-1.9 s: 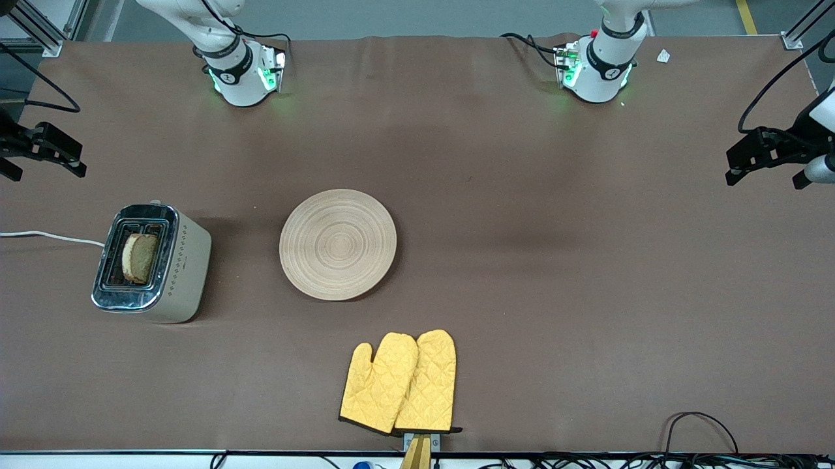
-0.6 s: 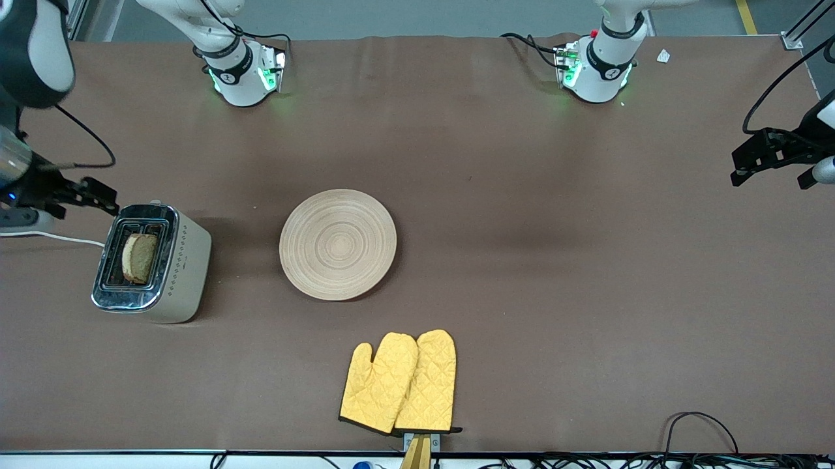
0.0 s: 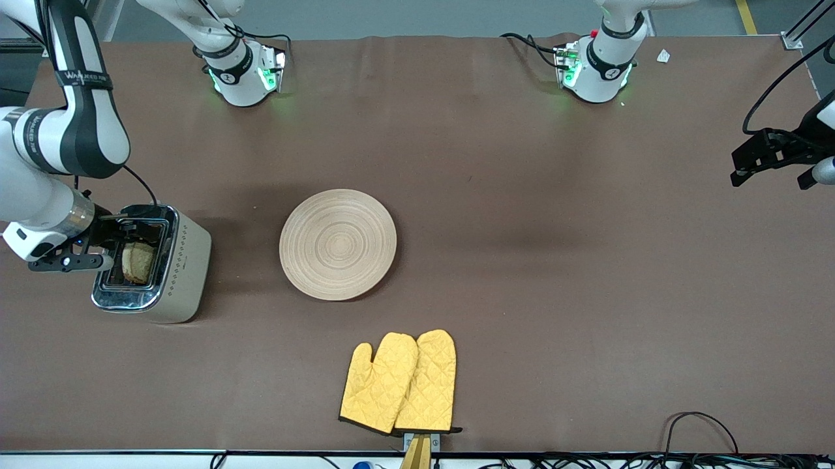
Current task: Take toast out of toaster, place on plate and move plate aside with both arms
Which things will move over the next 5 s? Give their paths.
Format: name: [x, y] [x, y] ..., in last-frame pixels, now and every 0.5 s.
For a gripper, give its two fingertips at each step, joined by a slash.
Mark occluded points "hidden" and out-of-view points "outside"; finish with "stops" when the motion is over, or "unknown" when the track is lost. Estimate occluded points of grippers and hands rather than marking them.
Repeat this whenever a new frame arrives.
slice of toast: [144, 258] [144, 258] [132, 256] [183, 250] [300, 240] [331, 240] [325, 243] [320, 246] stops
robot's left gripper: [736, 182]/[797, 184] [736, 182]/[797, 184] [736, 182]/[797, 185] [735, 182]/[797, 185] [735, 182]/[796, 185] [734, 182]/[796, 185] [732, 182]/[794, 185] [713, 178]/[771, 183] [599, 221]/[631, 227] [462, 266]/[486, 265] [387, 260]/[412, 259]
robot's right gripper: [113, 245]/[154, 243] [129, 248]/[143, 247] [117, 246]/[123, 245] [135, 225]/[140, 225] [299, 229]/[302, 229] [335, 220]/[337, 219] [291, 236]/[310, 231] [170, 230]/[208, 219] [41, 196]/[93, 191] outside/[52, 184] [16, 188]/[72, 183]

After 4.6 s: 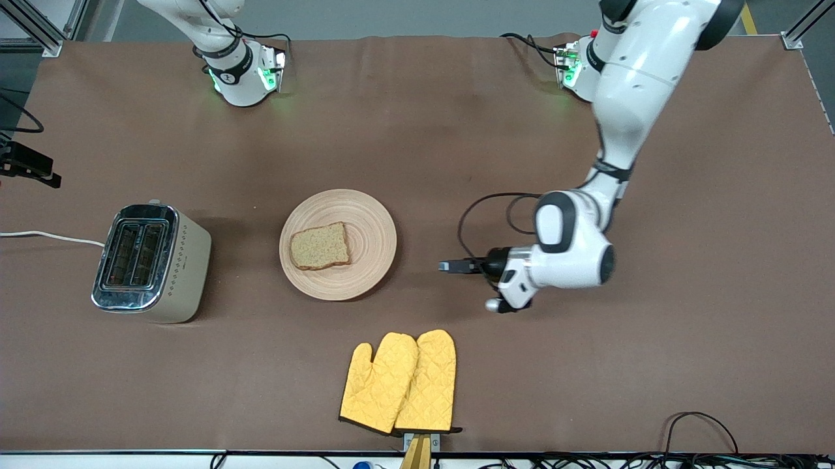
slice of toast: [320, 246] [320, 248] [320, 250] [320, 251] [377, 258] [470, 255] [560, 253] [577, 255] stops
round wooden plate: [338, 244] [337, 245] [337, 246] [337, 248] [397, 257] [494, 255] [583, 254] [598, 256] stops
robot's left gripper: [440, 266]/[464, 265] [380, 259]/[405, 258] [378, 262]/[390, 261] [378, 265]/[382, 265] [431, 279]/[435, 280] [542, 285]/[544, 287] [638, 281]/[639, 284] [642, 282]/[642, 284] [652, 286]/[655, 298] [598, 306]/[612, 319] [557, 309]/[593, 322]
robot's right gripper: [1, 187]/[57, 183] [19, 188]/[74, 183] [26, 189]/[82, 183] stops

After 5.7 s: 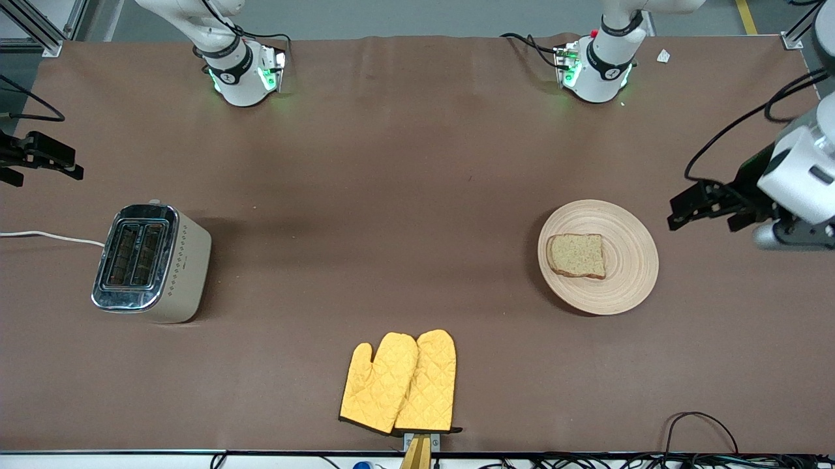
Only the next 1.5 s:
robot's left gripper: [672, 226]/[727, 227] [688, 192]/[745, 190] [683, 177]/[738, 177] [683, 174]/[738, 175]

